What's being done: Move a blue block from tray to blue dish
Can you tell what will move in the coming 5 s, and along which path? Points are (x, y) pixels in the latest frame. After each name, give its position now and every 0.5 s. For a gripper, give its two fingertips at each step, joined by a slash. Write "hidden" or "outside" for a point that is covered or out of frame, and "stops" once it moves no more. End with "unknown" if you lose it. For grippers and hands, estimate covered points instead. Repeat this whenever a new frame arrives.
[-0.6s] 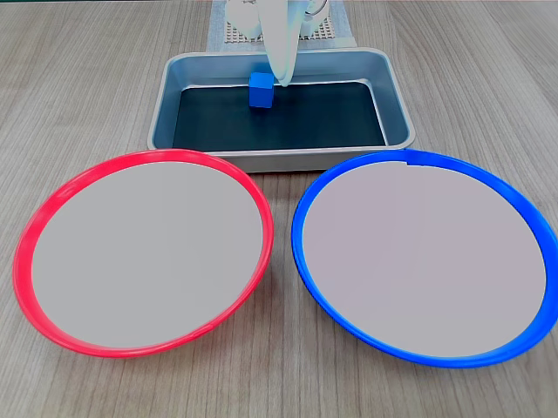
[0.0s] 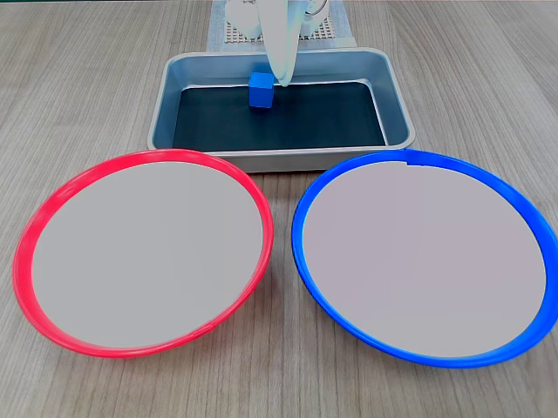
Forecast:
blue block: (261, 90) (261, 90) (261, 90) (261, 90) (259, 90) (262, 89) (308, 112) (413, 241) (439, 259) stops
white gripper: (281, 80)/(285, 85) outside outside outside (227, 73)/(277, 71) (234, 93)/(278, 92) (289, 112)/(330, 117) (379, 226)/(428, 239) (366, 232)/(415, 239) outside (285, 76)/(287, 83)

